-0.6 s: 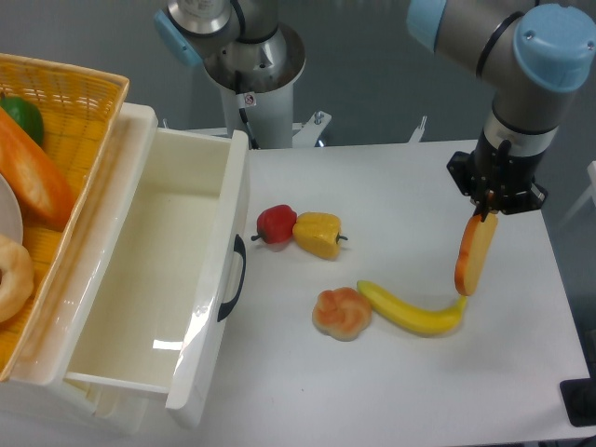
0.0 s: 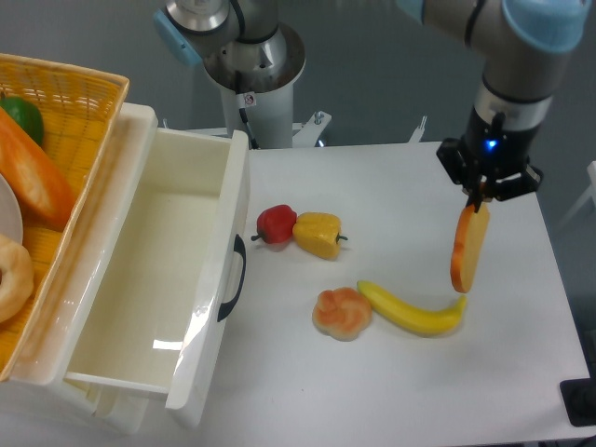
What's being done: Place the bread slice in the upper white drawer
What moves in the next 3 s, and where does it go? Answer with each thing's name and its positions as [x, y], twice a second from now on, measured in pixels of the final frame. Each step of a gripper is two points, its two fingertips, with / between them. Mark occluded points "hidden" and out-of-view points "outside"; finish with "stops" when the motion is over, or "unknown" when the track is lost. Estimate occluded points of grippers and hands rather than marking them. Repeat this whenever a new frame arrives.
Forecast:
orange-crusted bread slice: [469, 245] [392, 246] [274, 252] [175, 268] [167, 285] [186, 302] [188, 304]
gripper: [477, 209]/[477, 209] [413, 204]/[413, 204] [274, 198]/[274, 198] [162, 218]/[162, 218] [198, 246]/[141, 221] [230, 242]/[169, 220] [379, 232]/[317, 216]

